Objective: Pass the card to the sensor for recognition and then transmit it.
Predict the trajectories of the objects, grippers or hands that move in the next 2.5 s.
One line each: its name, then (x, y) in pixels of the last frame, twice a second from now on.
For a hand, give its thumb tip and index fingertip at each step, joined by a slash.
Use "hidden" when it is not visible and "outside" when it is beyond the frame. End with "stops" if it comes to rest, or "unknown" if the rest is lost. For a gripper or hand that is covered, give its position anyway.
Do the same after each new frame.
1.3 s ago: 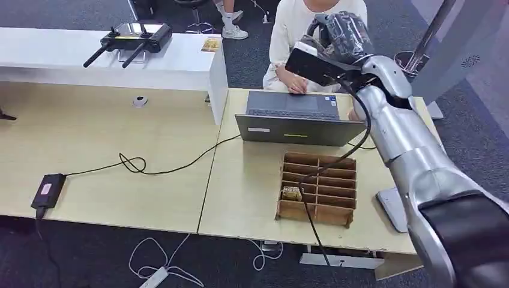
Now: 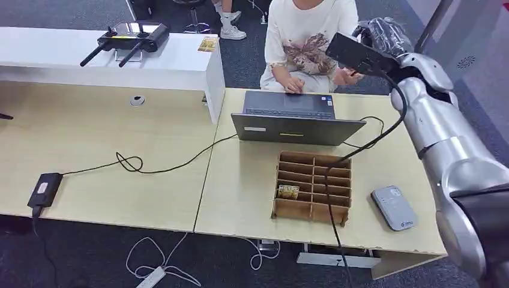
small yellow card: hidden hidden hidden (357, 82) (358, 95) (358, 105)
five-fingered robot hand: (353, 36)/(360, 29) (355, 33)/(359, 20) (360, 34)/(361, 11) (379, 48)/(379, 4) (390, 55)/(406, 16) (400, 60)/(429, 25)
human hand on the right: (350, 68)/(358, 72) (346, 68)/(353, 72) (344, 68)/(351, 74) (351, 77)/(360, 81) (354, 91)/(363, 96) (356, 102)/(365, 107)

